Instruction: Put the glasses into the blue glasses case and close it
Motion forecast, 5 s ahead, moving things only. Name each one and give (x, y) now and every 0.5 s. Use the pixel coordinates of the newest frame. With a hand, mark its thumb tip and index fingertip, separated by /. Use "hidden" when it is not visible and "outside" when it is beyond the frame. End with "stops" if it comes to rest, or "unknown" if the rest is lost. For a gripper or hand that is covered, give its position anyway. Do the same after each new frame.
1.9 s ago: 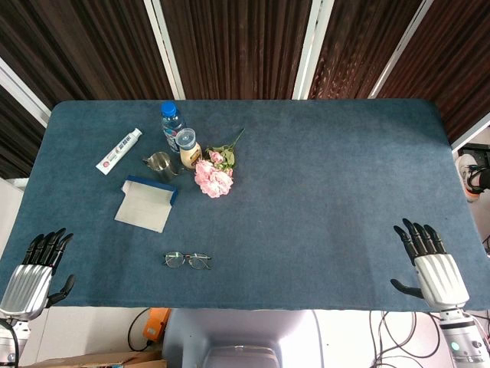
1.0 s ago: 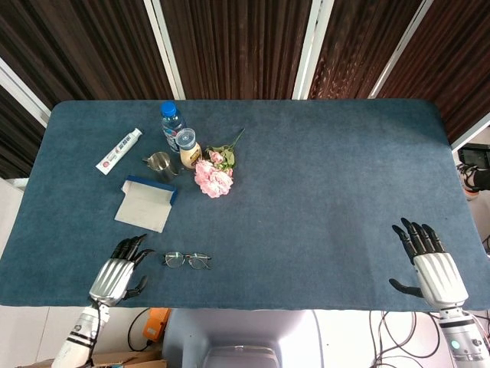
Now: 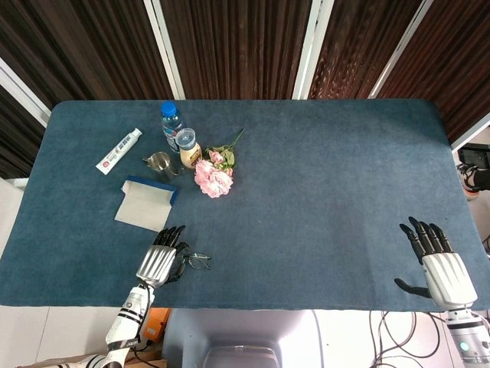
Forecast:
thin-framed eyeglasses: (187, 261) (187, 261) (182, 258) (156, 237) (135, 213) (138, 202) (141, 198) (144, 198) (145, 194) stops
left robot hand: (185, 258)/(188, 248) (187, 259)/(188, 253) (182, 255)/(183, 249) (154, 237)/(155, 231) (131, 214)/(131, 209) (138, 202)/(138, 197) (142, 196)/(143, 190) (145, 196)/(145, 191) (145, 192)/(147, 186) (149, 189)/(149, 169) (162, 216)/(165, 197)
right robot hand: (395, 280)/(400, 225) (394, 280)/(399, 225) (394, 281)/(398, 226) (393, 282)/(396, 227) (391, 282)/(394, 227) (393, 281)/(396, 226) (394, 281)/(397, 226) (394, 281)/(398, 226) (395, 282)/(399, 227) (394, 282)/(398, 227) (390, 286)/(393, 231)

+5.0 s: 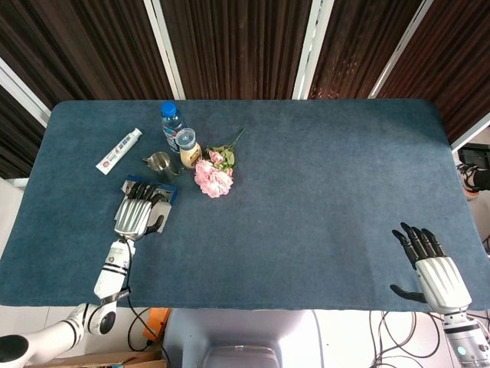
thin-framed eyeglasses: (149, 193) (149, 193) (149, 193) (149, 193) (149, 191) (149, 188) (150, 182) (150, 178) (150, 175) stops
blue glasses case: (146, 203) (146, 203) (146, 203) (146, 203) (146, 201) (147, 198) (148, 192) (148, 187) (147, 185) (147, 180) (147, 179)
small metal pitcher: (162, 166) (162, 166) (162, 166) (162, 166) (162, 165) (162, 164) (164, 160) (165, 155) (165, 153) stops
left robot hand: (162, 216)/(165, 197) (143, 232)/(148, 212) (144, 231)/(147, 209) (144, 229)/(147, 208) (145, 225)/(147, 206) (145, 220)/(148, 203) (146, 215)/(148, 197) (146, 213)/(149, 196) (145, 211)/(147, 199) (144, 204)/(145, 195) (144, 199)/(145, 189)

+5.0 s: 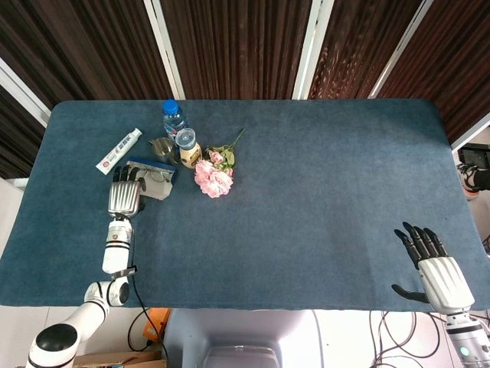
thin-framed eyeglasses: (149, 173) (149, 178) (153, 202) (130, 239) (126, 241) (129, 233) (133, 232) hidden hidden hidden hidden
blue glasses case: (147, 179) (148, 181) (152, 203) (131, 239) (128, 240) (128, 233) (130, 227) (129, 222) (126, 219) stops
left robot hand: (144, 199)/(145, 189) (149, 199)/(148, 192) (142, 219)/(142, 212) (118, 254)/(119, 248) (120, 250)/(121, 245) (126, 240)/(127, 232) (128, 230)/(130, 221) (128, 222)/(130, 211) (124, 217)/(126, 198) (124, 211)/(124, 181) (129, 226)/(130, 189)
right robot hand: (392, 286)/(394, 230) (391, 287)/(394, 231) (384, 290)/(384, 235) (381, 293)/(379, 238) (384, 292)/(382, 237) stops

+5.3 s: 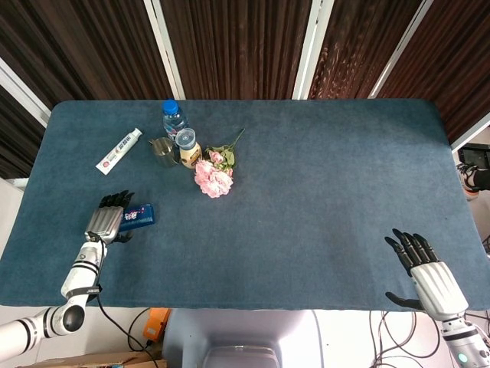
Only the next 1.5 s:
left robot hand: (132, 234)/(134, 193) (130, 231)/(131, 205) (128, 236)/(129, 197) (99, 252)/(100, 210)

